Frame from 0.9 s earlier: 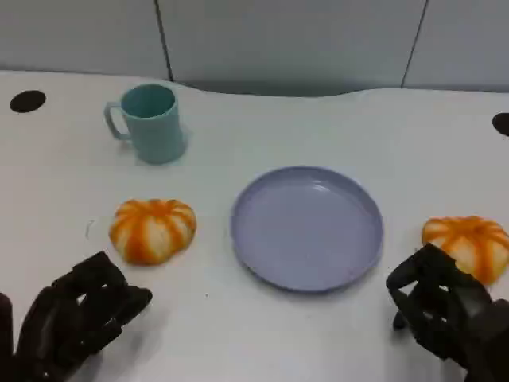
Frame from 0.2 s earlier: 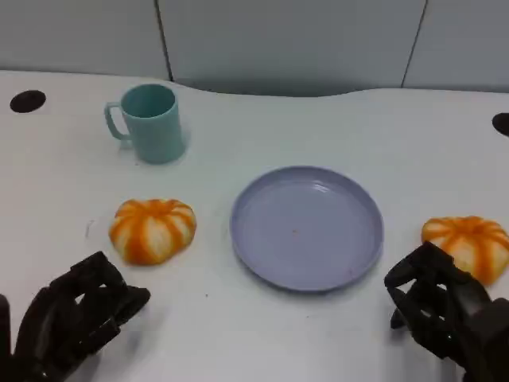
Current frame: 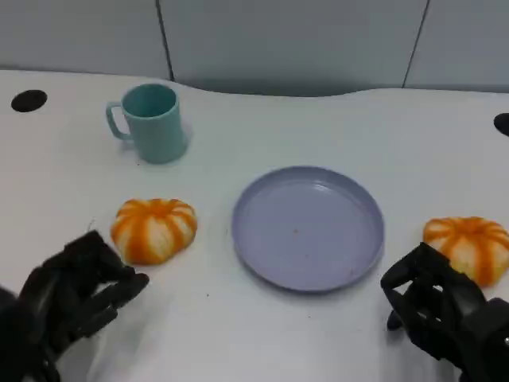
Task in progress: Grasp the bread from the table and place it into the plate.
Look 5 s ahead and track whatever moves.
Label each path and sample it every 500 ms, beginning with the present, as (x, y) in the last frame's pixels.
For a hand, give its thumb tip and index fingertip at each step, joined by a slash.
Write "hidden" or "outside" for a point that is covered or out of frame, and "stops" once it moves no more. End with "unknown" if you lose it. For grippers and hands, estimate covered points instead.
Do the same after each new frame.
orange striped bread roll: (153, 231) (153, 231) (153, 231) (153, 231) (156, 229) (160, 224) (177, 168) (254, 144) (278, 191) (301, 237) (301, 237)
left black robot hand: (146, 279)/(127, 273) (157, 217)/(161, 201) (151, 232)/(172, 169) (158, 258)/(170, 192) (163, 266)/(171, 205) (168, 251)/(170, 203) (199, 201)/(178, 151) (266, 181)/(258, 123) (276, 219)/(289, 152) (285, 256)/(320, 182) (289, 218)/(308, 132)
right black robot hand: (387, 291)/(384, 283) (383, 290)/(380, 280) (383, 290)/(379, 280) (384, 293)/(381, 284) (386, 295)/(382, 286) (387, 294)/(383, 286) (383, 294)/(379, 285) (379, 291)/(376, 282) (376, 293)/(373, 283) (372, 294)/(369, 285) (373, 296)/(370, 286)

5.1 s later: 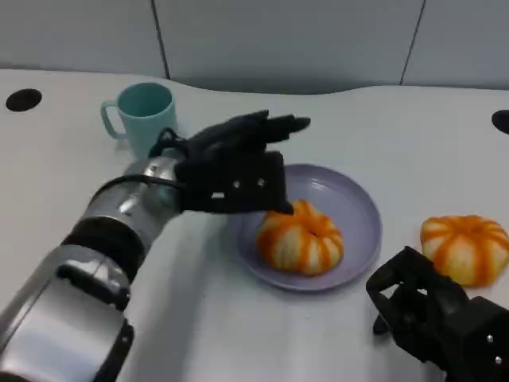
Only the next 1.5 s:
left black robot hand: (289, 211)/(306, 122) (206, 154)/(207, 120) (169, 202)/(159, 167) (156, 284)/(148, 265)

